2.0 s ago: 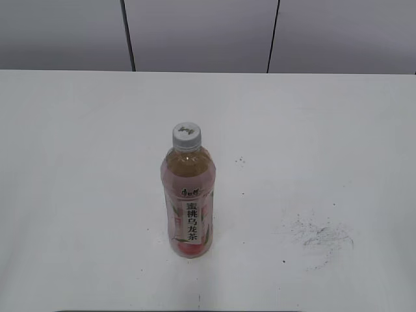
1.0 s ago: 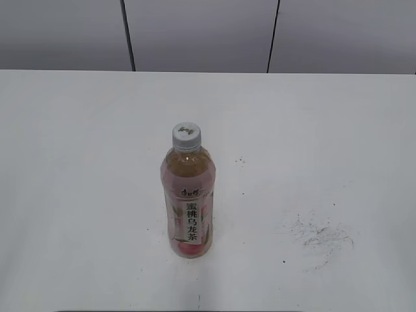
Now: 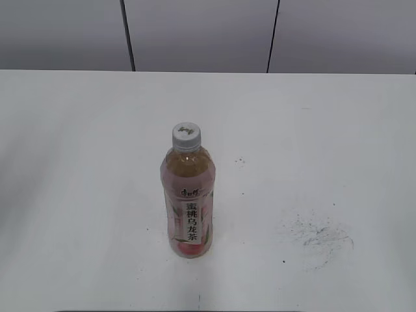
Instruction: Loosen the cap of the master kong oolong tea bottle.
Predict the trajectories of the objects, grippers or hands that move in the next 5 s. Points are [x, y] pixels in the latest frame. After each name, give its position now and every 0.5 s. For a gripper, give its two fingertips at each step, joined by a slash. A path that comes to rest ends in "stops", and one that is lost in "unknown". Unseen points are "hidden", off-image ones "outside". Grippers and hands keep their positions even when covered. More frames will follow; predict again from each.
robot's left gripper: outside outside [45, 69]/[78, 71] [98, 134]/[122, 158] [125, 124]/[143, 155] [174, 130]/[189, 164] [211, 159]/[224, 189] [214, 162]/[225, 187] stops

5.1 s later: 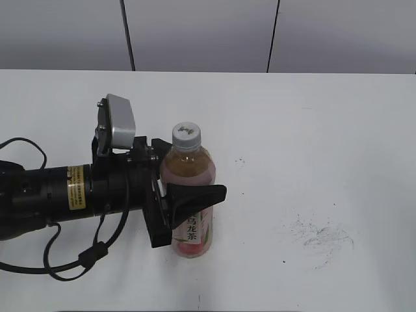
robot's right gripper: outside [412, 41]/outside [267, 19]/outside [190, 57]/[227, 40] [162, 99]/[200, 86] [167, 134]/[203, 120] [167, 139]/[202, 124] [168, 144]/[202, 129] [175, 142]/[195, 133] [183, 147]/[188, 129] [193, 146]/[179, 129]

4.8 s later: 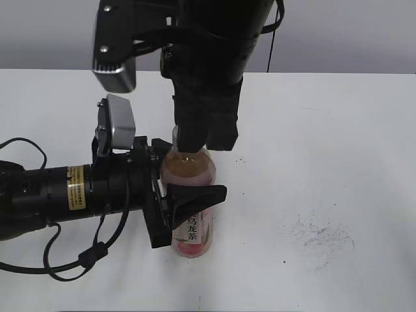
robot's right gripper: [189, 147]/[183, 128] [195, 144]/[172, 133] [181, 158]/[190, 119] [179, 143]/[195, 131] [190, 148]/[180, 129] [194, 145]/[170, 136] [168, 158]/[191, 126] [178, 142]/[198, 131] [190, 147]/[178, 129] [192, 146]/[167, 136] [173, 148]/[195, 120]

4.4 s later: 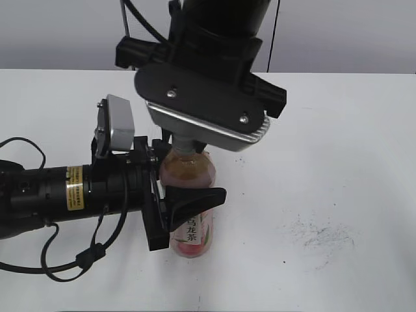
robot's right gripper: [192, 145]/[167, 138] [174, 152]/[189, 118] [174, 139]/[201, 124] [184, 144]/[181, 125] [196, 139]/[171, 134] [182, 153]/[185, 113] [162, 143]/[198, 125] [170, 152]/[201, 136] [184, 152]/[190, 134] [199, 144]/[173, 141] [217, 148]/[180, 121]

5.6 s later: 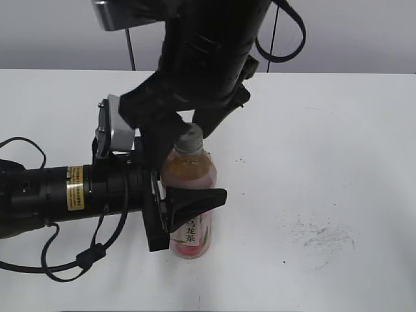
white bottle cap: [188, 136] [188, 137] [188, 138] [188, 138] [186, 137] [185, 136] hidden hidden hidden [289, 239] [289, 239]
robot's right gripper: [155, 160]/[194, 136] [166, 150]/[196, 137] [172, 153]/[202, 140] [183, 152]/[199, 138] [202, 151]/[183, 134] [193, 137]/[168, 139] [197, 109]/[170, 108] [298, 113]/[291, 98] [312, 218]/[318, 207] [288, 230]/[308, 209] [287, 227]/[308, 208]

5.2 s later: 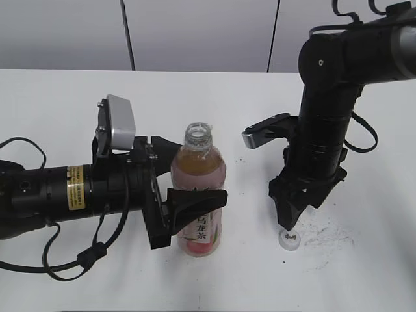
robot's left gripper: [214, 162]/[226, 192] [212, 139]/[227, 174] [199, 61]/[218, 104] outside/[108, 9] outside stops
robot's right gripper: [287, 227]/[308, 208] [287, 227]/[309, 208] [290, 227]/[313, 208] [330, 176]/[358, 155] outside outside stops

